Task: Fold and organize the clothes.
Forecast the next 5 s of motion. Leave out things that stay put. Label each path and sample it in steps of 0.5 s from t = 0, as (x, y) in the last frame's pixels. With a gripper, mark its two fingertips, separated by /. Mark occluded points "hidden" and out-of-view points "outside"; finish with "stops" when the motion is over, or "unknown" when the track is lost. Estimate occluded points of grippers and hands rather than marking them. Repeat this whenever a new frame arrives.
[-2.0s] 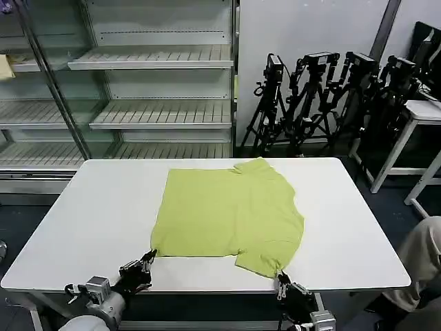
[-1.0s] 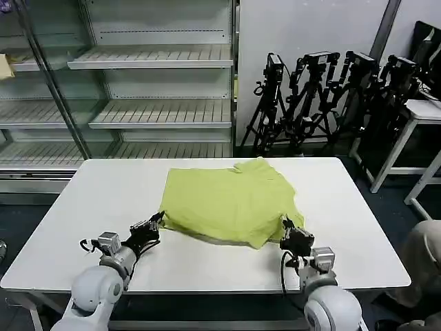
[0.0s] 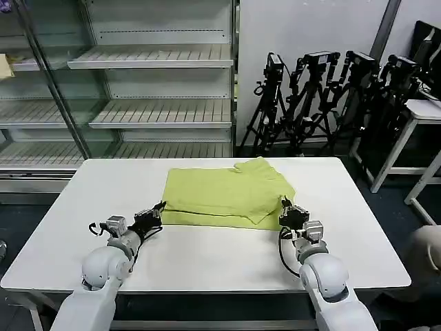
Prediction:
lime green T-shirt: (230, 197) (230, 197) (230, 197) (230, 197) (230, 197) (229, 198) (227, 200) (225, 201) (223, 203) (223, 203) (224, 209)
robot's left gripper: (165, 202)/(166, 202) (152, 202)/(172, 204) (150, 209)/(171, 212) (161, 216)/(162, 216) (163, 220)/(163, 220) (162, 222)/(162, 222) (156, 229)/(156, 229) stops
robot's right gripper: (281, 195)/(281, 195) (271, 200)/(294, 196) (282, 212)/(306, 209) (298, 220)/(298, 220) (297, 223)/(297, 223) (297, 227)/(297, 227) (302, 236)/(302, 236) (289, 229)/(314, 226) (295, 225)/(295, 225) (292, 225)/(292, 225) (295, 232)/(295, 232)

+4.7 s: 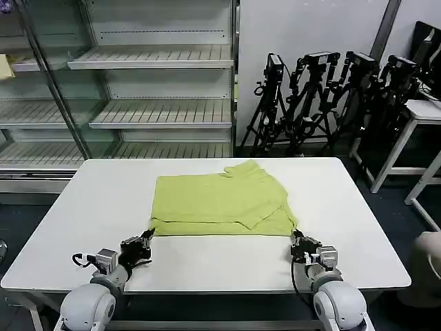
lime green T-shirt: (223, 203) (225, 213) (227, 224) (227, 228) (227, 231) (226, 234) stops
robot's left gripper: (155, 229)/(155, 229) (153, 235)/(153, 235) (150, 253)/(150, 253) (136, 260)/(160, 265) (125, 245)/(152, 250) (143, 212)/(167, 218) (152, 190)/(173, 196) (151, 190)/(171, 194) (151, 191)/(170, 195) (164, 195)/(164, 195) (166, 195)/(166, 195)
robot's right gripper: (293, 227)/(293, 227) (296, 238)/(296, 238) (302, 253)/(302, 253) (300, 262)/(309, 261) (294, 251)/(323, 244) (280, 205)/(306, 201) (266, 179)/(288, 177) (255, 176)/(274, 174) (253, 178)/(272, 177) (262, 180)/(262, 180) (260, 180)/(260, 180)

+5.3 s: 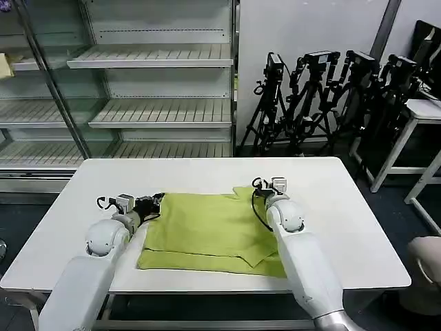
lime green T-shirt: (223, 232) (222, 235) (222, 238) (222, 242) (223, 245) (223, 245) (224, 246) (225, 246) (225, 246) (225, 246) (204, 244)
robot's left gripper: (164, 193)/(164, 193) (163, 197)/(163, 198) (161, 204)/(162, 204) (159, 210)/(159, 211) (158, 219)/(158, 219) (157, 225)/(158, 225) (142, 219)/(165, 225) (143, 226)/(166, 228) (143, 232)/(166, 231) (157, 234)/(157, 234) (160, 238)/(161, 238)
robot's right gripper: (260, 178)/(260, 178) (267, 182)/(267, 182) (270, 195)/(270, 195) (273, 206)/(273, 206) (279, 208)/(279, 208) (280, 212)/(280, 212) (271, 218)/(295, 215) (282, 218)/(306, 214) (280, 219)/(305, 216) (277, 222)/(302, 218) (275, 223)/(300, 219)

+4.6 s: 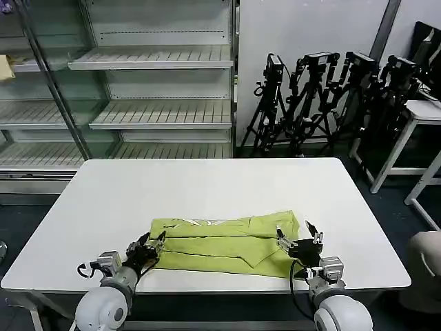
lime green T-shirt: (225, 246) (199, 243) (173, 240) (158, 238) (179, 240) (186, 241) stops
robot's left gripper: (158, 236)/(159, 236) (160, 237)/(161, 237) (137, 224)/(137, 225) (93, 207)/(93, 207) (162, 212)/(162, 212) (198, 220)/(199, 221) (198, 217)/(221, 224) (181, 202)/(204, 208) (149, 218)/(172, 220) (160, 230)/(160, 230) (163, 234)/(164, 234)

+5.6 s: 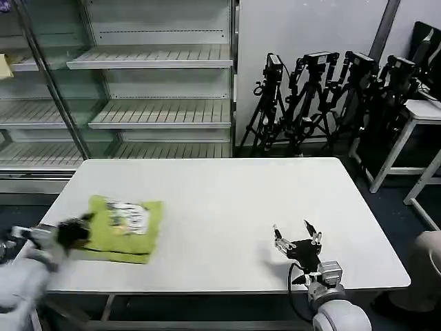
lime green T-shirt: (119, 231) (70, 217) (154, 229) (179, 223) (201, 226) (209, 229) stops
robot's left gripper: (97, 213)/(97, 213) (72, 192)/(72, 192) (175, 216)/(175, 217) (197, 200)/(210, 202) (197, 189)/(221, 188) (152, 174)/(177, 175) (134, 177)/(159, 182) (133, 180)/(157, 187) (136, 179)/(160, 187) (136, 174)/(161, 184) (135, 172)/(161, 182)
robot's right gripper: (275, 222)/(300, 217) (276, 223)/(301, 219) (280, 224)/(306, 219) (289, 214)/(315, 210) (290, 202)/(316, 198) (287, 191)/(313, 187) (283, 186)/(309, 182) (281, 184)/(307, 180) (283, 184)/(309, 180) (281, 183)/(307, 179) (286, 180)/(313, 176)

